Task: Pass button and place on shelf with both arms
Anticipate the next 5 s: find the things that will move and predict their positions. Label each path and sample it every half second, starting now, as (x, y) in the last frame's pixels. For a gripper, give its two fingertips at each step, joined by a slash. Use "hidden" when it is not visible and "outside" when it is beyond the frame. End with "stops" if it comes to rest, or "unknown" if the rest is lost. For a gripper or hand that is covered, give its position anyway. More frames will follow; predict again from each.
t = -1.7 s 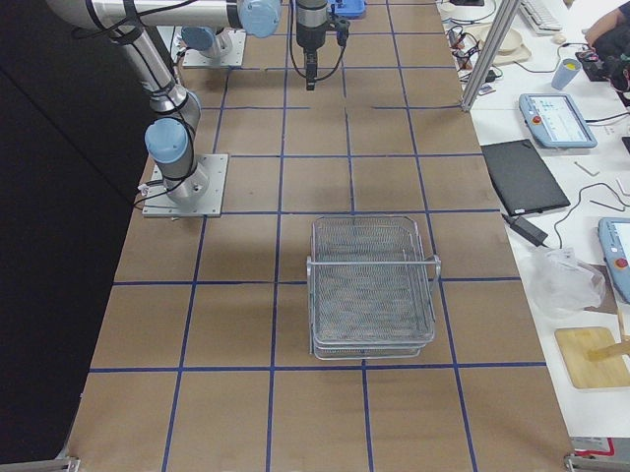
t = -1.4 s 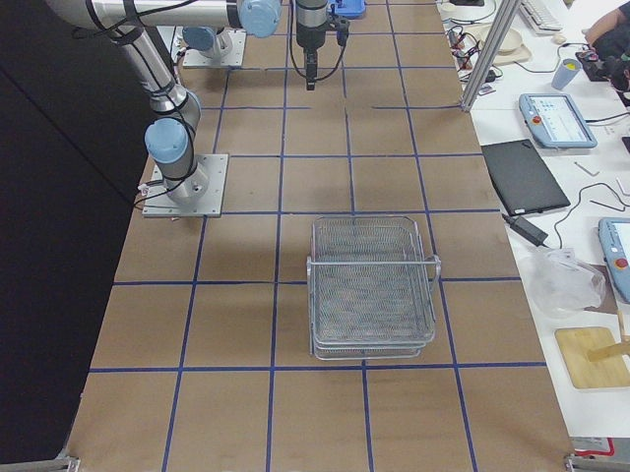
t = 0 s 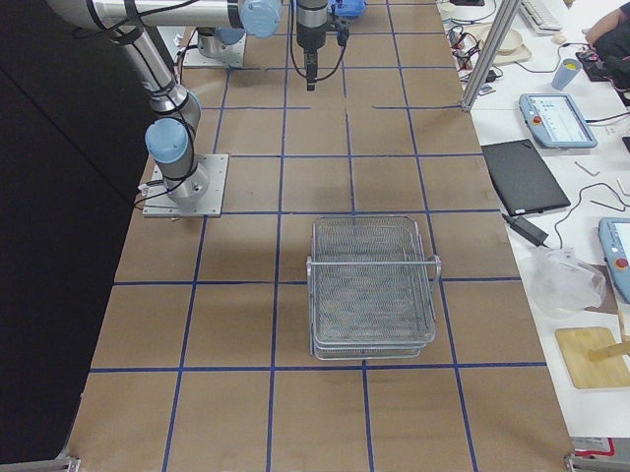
red push button: hidden hidden hidden hidden hidden hidden hidden (331, 16) (328, 20) (323, 27) (322, 24)
robot's left gripper: outside outside outside outside outside outside outside (335, 5)/outside (328, 17)/(327, 9) (323, 24)/(323, 16) (321, 21)/(321, 11)
robot's right gripper: (310, 70)/(311, 90) (310, 70)/(311, 90) (310, 70)/(311, 90) (310, 69)/(311, 89) (314, 75)/(309, 95) (325, 71)/(311, 92) (338, 50)/(315, 68) (355, 38)/(327, 49) (358, 34)/(329, 40) (357, 38)/(328, 41) (354, 38)/(326, 44)

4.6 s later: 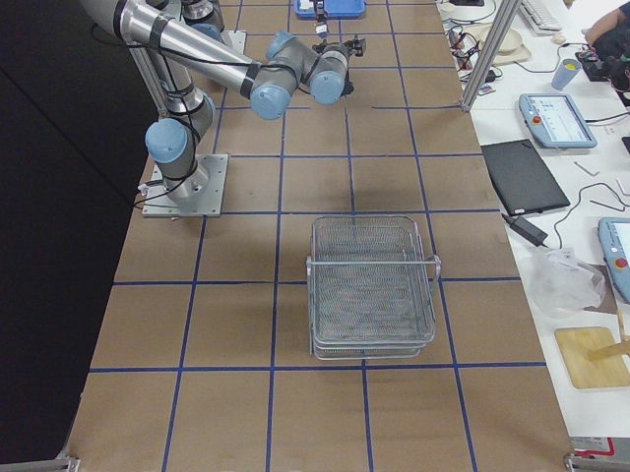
robot's right gripper: (357, 39)/(328, 42) (352, 38)/(325, 44) (343, 28)/(316, 36) (340, 28)/(312, 33) (334, 31)/(307, 35) (330, 27)/(302, 31) stops

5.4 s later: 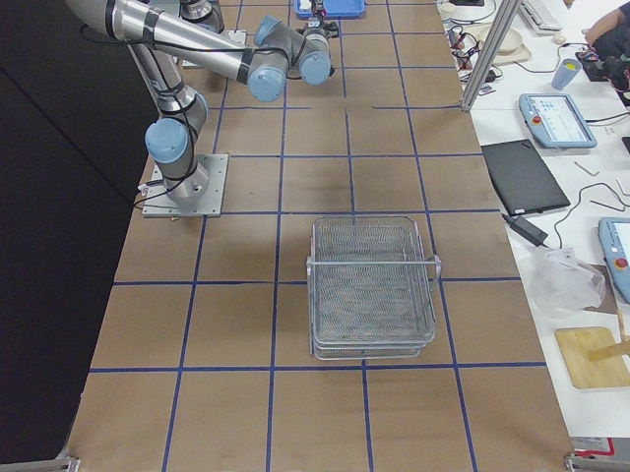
red push button: (319, 20) (319, 18) (319, 17) (323, 39) (332, 84) (340, 129) (345, 174) (348, 206) (351, 226) (355, 229) (358, 232)
robot's left gripper: (320, 22)/(321, 13) (320, 23)/(321, 13) (320, 25)/(322, 8) (330, 19)/outside (347, 10)/(353, 1) outside outside outside stops
robot's right gripper: (326, 24)/(308, 27) (323, 23)/(310, 25) (324, 24)/(313, 26) (331, 38)/(319, 40) (343, 76)/(332, 83) (350, 126)/(342, 136) (350, 167)/(347, 179) (354, 207)/(355, 220) (356, 221)/(357, 233) (360, 223)/(361, 241) (365, 205)/(367, 231)

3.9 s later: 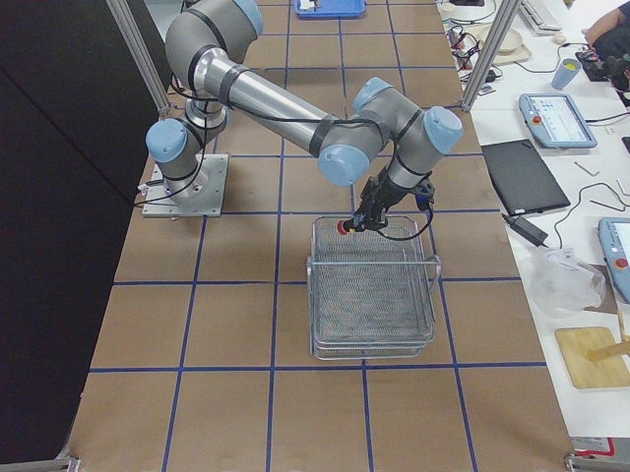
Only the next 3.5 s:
red push button: (350, 225) (354, 228) (358, 231) stops
robot's right gripper: (355, 219)/(356, 231) (359, 225)/(360, 238) (363, 214)/(365, 238) (375, 154)/(373, 181) (365, 93)/(362, 114) (332, 67)/(327, 85) (316, 67)/(310, 85) (316, 73)/(312, 91)

